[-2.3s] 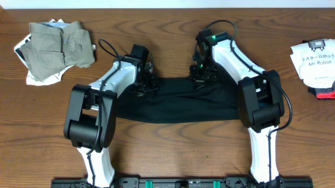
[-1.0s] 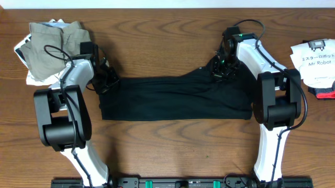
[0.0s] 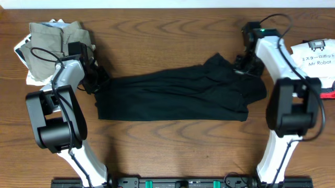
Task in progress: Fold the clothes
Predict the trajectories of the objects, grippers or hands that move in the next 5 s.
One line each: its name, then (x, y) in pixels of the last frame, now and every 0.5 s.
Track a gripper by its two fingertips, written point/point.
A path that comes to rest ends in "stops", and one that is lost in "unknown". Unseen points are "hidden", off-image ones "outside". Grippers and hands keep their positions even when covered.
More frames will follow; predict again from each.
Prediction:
black t-shirt: (184, 94) (182, 94) (181, 94) (181, 94) (181, 94) (181, 93) (180, 92) (180, 92) (180, 92) (184, 91) (198, 90)
robot's left gripper: (107, 86)/(109, 85) (100, 85)/(103, 83) (136, 89)/(138, 88) (162, 93)/(164, 93) (169, 101)/(170, 100) (170, 99)/(171, 98) (167, 94)/(169, 94) (167, 98)/(169, 98) (166, 97)/(177, 95) (163, 97)/(180, 95) (162, 97)/(181, 96)
robot's right gripper: (246, 77)/(247, 77) (244, 71)/(246, 71) (237, 75)/(237, 75) (230, 74)/(231, 75) (233, 75)/(234, 75) (249, 76)/(250, 76) (257, 78)/(257, 78) (244, 70)/(245, 71) (230, 76)/(231, 76) (233, 78)/(233, 78) (253, 78)/(253, 78)

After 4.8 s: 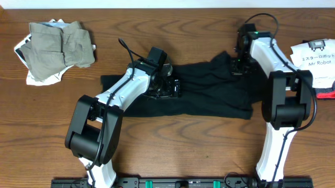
black t-shirt: (191, 90) (209, 89) stops
robot's left gripper: (162, 97)/(181, 95) (161, 97)/(180, 96) (156, 97)/(178, 96) (148, 97)/(170, 92) (147, 99)/(169, 94) (146, 102)/(168, 97) stops
robot's right gripper: (243, 77)/(243, 77) (260, 80)/(261, 80) (263, 72)/(272, 74) (266, 80)/(270, 81) (262, 97)/(272, 101) (260, 106)/(269, 112) (258, 106)/(258, 106) (255, 92)/(255, 92) (253, 81)/(257, 85) (254, 76)/(262, 82) (249, 67)/(259, 72)

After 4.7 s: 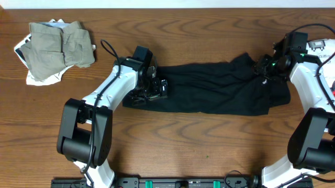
robot's left gripper: (146, 102)/(168, 97) (146, 103)/(168, 98) (146, 103)/(168, 98) (146, 103)/(168, 98) (146, 103)/(168, 98) (146, 103)/(168, 98) (129, 88)/(151, 85) (108, 88)/(126, 81) (115, 94)/(131, 87) (121, 93)/(134, 85) (136, 91)/(147, 83)
robot's right gripper: (253, 68)/(263, 74) (251, 74)/(254, 75) (266, 85)/(266, 85) (264, 84)/(264, 84) (252, 81)/(252, 81) (268, 60)/(278, 67) (235, 80)/(257, 86) (223, 95)/(246, 101) stops

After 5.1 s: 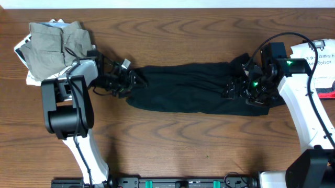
black t-shirt: (210, 88) (199, 89) (187, 90) (184, 90) (187, 90) (189, 90) stops
robot's left gripper: (138, 92)/(146, 85) (141, 93)/(141, 93) (118, 95)/(118, 95) (101, 91)/(102, 91) (126, 80)/(127, 80) (148, 84)/(148, 84) (150, 83)/(160, 83) (149, 83)/(161, 83) (148, 85)/(161, 85) (159, 94)/(171, 93) (175, 101)/(185, 101)

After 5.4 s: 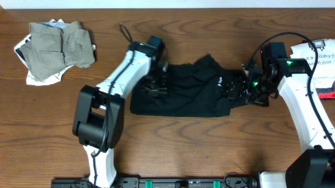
robot's left gripper: (155, 95)/(166, 95) (148, 97)/(158, 97) (159, 103)/(169, 102) (171, 104)/(182, 104) (174, 100)/(184, 100) (142, 71)/(156, 69) (153, 78)/(165, 75) (157, 78)/(168, 74) (167, 79)/(179, 75) (176, 72)/(188, 70) (174, 65)/(186, 62)

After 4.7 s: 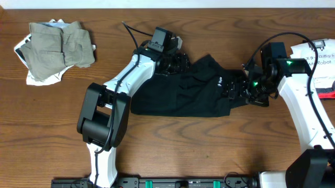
robot's left gripper: (179, 68)/(191, 66) (168, 62)/(180, 59) (148, 77)/(164, 77) (118, 100)/(136, 97) (95, 113)/(114, 109) (90, 135)/(119, 129) (93, 138)/(121, 131) stops
robot's right gripper: (224, 95)/(247, 102) (223, 95)/(247, 102) (223, 95)/(246, 102) (223, 89)/(245, 97) (222, 85)/(244, 93) (235, 80)/(260, 87) (244, 85)/(265, 91) (245, 85)/(264, 90) (242, 86)/(260, 91) (240, 84)/(256, 90) (226, 84)/(239, 90)

